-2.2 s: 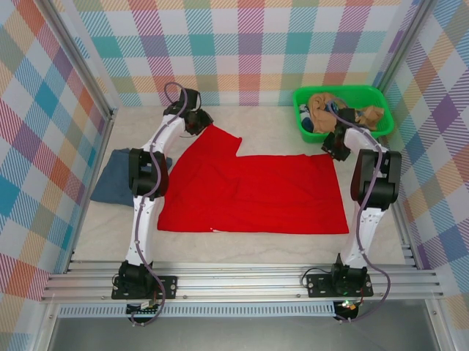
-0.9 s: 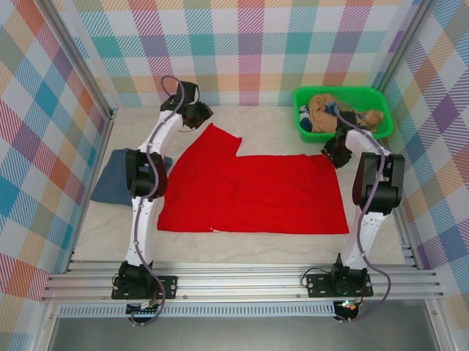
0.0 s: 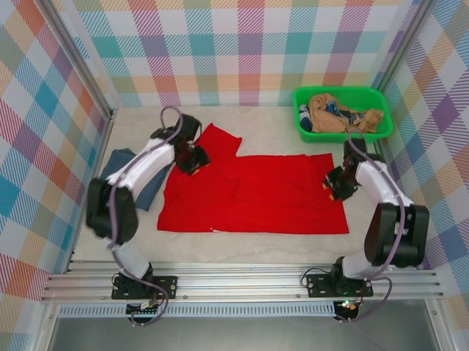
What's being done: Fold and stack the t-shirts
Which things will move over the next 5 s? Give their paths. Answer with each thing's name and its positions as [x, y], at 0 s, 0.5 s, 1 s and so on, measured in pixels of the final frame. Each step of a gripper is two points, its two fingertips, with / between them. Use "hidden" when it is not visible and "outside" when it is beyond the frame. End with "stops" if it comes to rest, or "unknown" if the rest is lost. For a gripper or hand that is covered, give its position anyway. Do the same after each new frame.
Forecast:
red t-shirt: [248, 189] [247, 191] [243, 193] [245, 199] [249, 205] [250, 205] [250, 205] [251, 201] [253, 196] stops
robot's left gripper: [197, 170]/[205, 165] [195, 214]/[202, 210] [189, 225]/[198, 222] [190, 211]/[198, 208] [190, 208]/[199, 204] [197, 153]/[204, 148] [197, 145]/[204, 140] [202, 129]/[210, 124] [207, 135]/[216, 131] [209, 131]/[216, 129] [213, 128]/[213, 128]
robot's right gripper: [326, 189]/[330, 195] [321, 228]/[324, 233] [323, 231]/[328, 237] [323, 217]/[326, 221] [329, 216]/[336, 224] [337, 171]/[345, 179] [336, 175]/[340, 179] [343, 160]/[343, 160] [339, 166]/[339, 166] stops

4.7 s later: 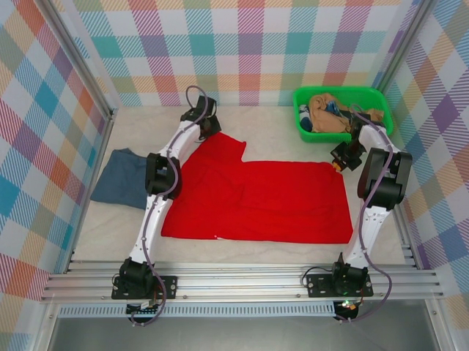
red t-shirt: [253, 196] [253, 192] [254, 194] [256, 201] [256, 205] [256, 207] stops
robot's left gripper: [212, 131]/[213, 131] [211, 116]/[211, 116] [203, 132]/[203, 132] [190, 172]/[190, 172] [188, 198]/[188, 198] [180, 202]/[181, 202] [177, 210]/[177, 210] [179, 217]/[179, 217] [182, 219]/[183, 219] [177, 221]/[178, 221] [190, 196]/[201, 194]
robot's right gripper: [337, 168]/[337, 168] [339, 161]/[339, 161] [340, 167]/[340, 167] [341, 189]/[341, 189] [344, 190]/[344, 190] [347, 191]/[347, 191] [349, 194]/[349, 194] [346, 203]/[346, 203] [347, 203]/[347, 203] [347, 203]/[350, 205] [341, 197]/[348, 203]

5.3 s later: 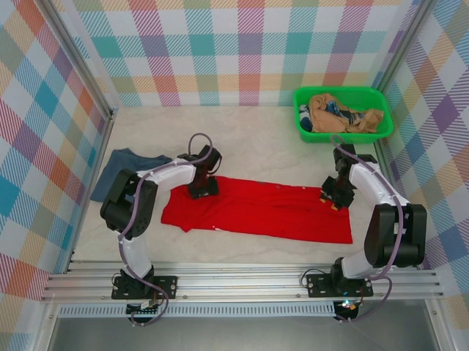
robot's left gripper: [201, 196]/[213, 194] [207, 183]/[218, 180] [212, 196]/[217, 195] [219, 193]/[219, 193] [230, 213]/[230, 213] [213, 198]/[225, 197] [178, 164]/[187, 159] [180, 164]/[188, 160] [181, 165]/[187, 162] [182, 165]/[187, 163] [178, 168]/[184, 165]
robot's right gripper: [325, 202]/[332, 206] [325, 202]/[332, 206] [325, 202]/[332, 206] [325, 201]/[332, 206] [329, 203]/[336, 208] [336, 195]/[343, 201] [340, 188]/[346, 194] [345, 189]/[352, 196] [345, 193]/[349, 197] stops

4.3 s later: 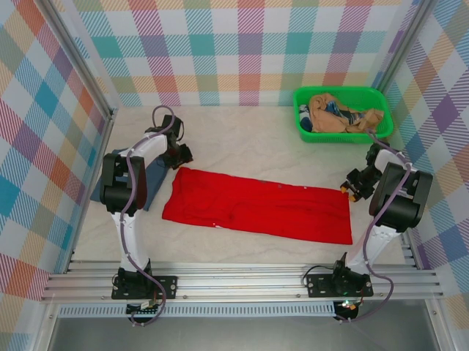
red t-shirt: [257, 206] [257, 206] [257, 206] [258, 204] [257, 200] [257, 196] [256, 195] [256, 195] [256, 194] [257, 186] [257, 180]
robot's left gripper: [181, 165]/[188, 162] [180, 168]/[185, 165] [179, 169]/[184, 166] [182, 166]/[182, 166] [176, 158]/[176, 157] [179, 154]/[179, 154] [176, 152]/[182, 146] [198, 203]/[203, 200] [191, 202]/[195, 198] [195, 165]/[198, 162] [200, 142]/[206, 137]
robot's right gripper: [344, 193]/[349, 198] [347, 194]/[347, 194] [347, 193]/[347, 193] [349, 191]/[349, 191] [350, 189]/[350, 189] [349, 188]/[349, 188] [346, 174]/[353, 180] [314, 210]/[321, 215] [331, 193]/[337, 198] [321, 212]/[326, 217] [288, 208]/[297, 215]

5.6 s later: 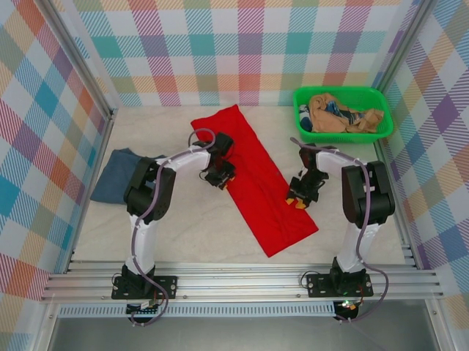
red t-shirt: [256, 181] [240, 176] [238, 175] [236, 175] [236, 175] [237, 175] [238, 178] [239, 184] [239, 181] [241, 169] [241, 160]
robot's left gripper: [225, 185]/[229, 180] [215, 160]/[220, 155] [192, 180]/[200, 175] [193, 232]/[203, 227] [197, 234]/[203, 231] [201, 235]/[201, 234] [202, 235]/[202, 235] [199, 241]/[199, 241] [201, 240]/[201, 240] [205, 197]/[205, 197] [211, 156]/[211, 156]
robot's right gripper: [289, 204]/[296, 207] [256, 220]/[263, 223] [257, 228]/[267, 231] [248, 241]/[257, 247] [248, 242]/[256, 248] [247, 242]/[256, 248] [251, 246]/[252, 247] [257, 254]/[257, 254] [257, 251]/[257, 251] [257, 211]/[257, 211] [260, 179]/[260, 179]

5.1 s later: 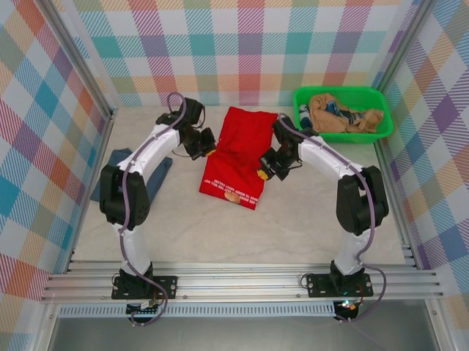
red t-shirt: [240, 159] [239, 155] [239, 155] [239, 155] [239, 155] [239, 155] [239, 155] [239, 155] [242, 158] [248, 167] [251, 170]
robot's left gripper: [212, 151]/[212, 151] [208, 144]/[215, 138] [194, 165]/[199, 162] [208, 158]/[209, 157] [212, 133]/[214, 131] [193, 154]/[200, 148] [193, 195]/[202, 187] [195, 191]/[204, 183] [198, 193]/[208, 185] [209, 214]/[219, 206] [219, 213]/[222, 211]
robot's right gripper: [261, 176]/[261, 176] [258, 160]/[264, 166] [265, 177]/[268, 179] [256, 175]/[256, 175] [264, 158]/[264, 158] [261, 164]/[268, 170] [246, 203]/[253, 211] [247, 199]/[252, 204] [257, 206]/[257, 206] [267, 214]/[267, 214] [272, 218]/[272, 218]

